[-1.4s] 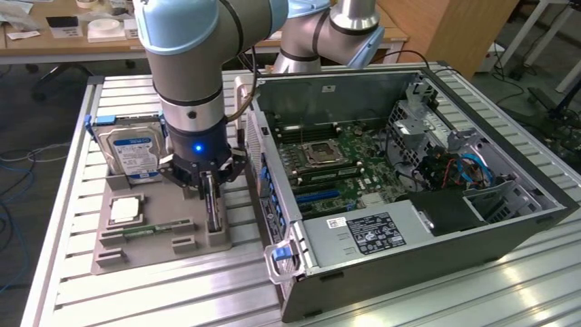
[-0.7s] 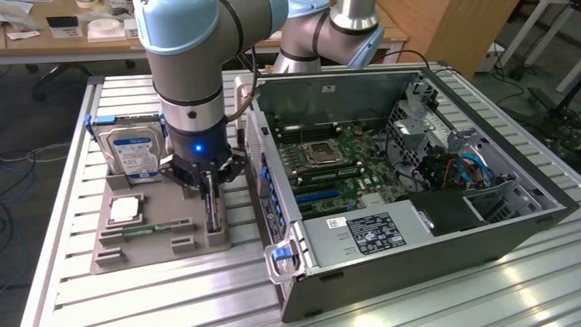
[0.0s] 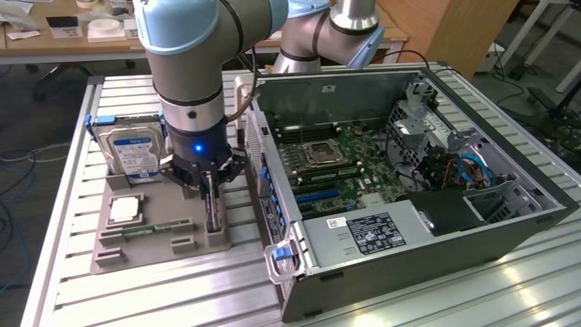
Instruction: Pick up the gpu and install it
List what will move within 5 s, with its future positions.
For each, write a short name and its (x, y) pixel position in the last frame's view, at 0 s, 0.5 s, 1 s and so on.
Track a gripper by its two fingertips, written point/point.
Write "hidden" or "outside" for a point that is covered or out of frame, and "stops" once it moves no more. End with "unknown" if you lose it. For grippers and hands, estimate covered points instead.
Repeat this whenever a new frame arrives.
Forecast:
graphics card: (212, 202) (212, 202) (211, 201) (211, 199) (211, 197) (211, 195) (210, 191) (208, 183) (207, 176) (205, 168) (203, 160)
gripper: (215, 195)/(205, 196) (215, 195)/(205, 196) (215, 193)/(205, 194) (215, 190)/(205, 191) (215, 189)/(204, 190) (214, 188)/(204, 190) (214, 183)/(203, 185) (213, 177)/(202, 178) (212, 169)/(201, 171) (211, 162)/(200, 163) (210, 154)/(198, 155)

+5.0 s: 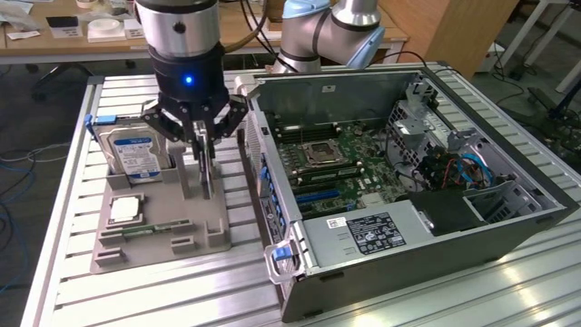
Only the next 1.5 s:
graphics card: (203, 160) (202, 149) (201, 139) (200, 128)
gripper: (210, 154)/(198, 155) (209, 145)/(197, 146) (208, 135)/(195, 136) (207, 125)/(194, 126)

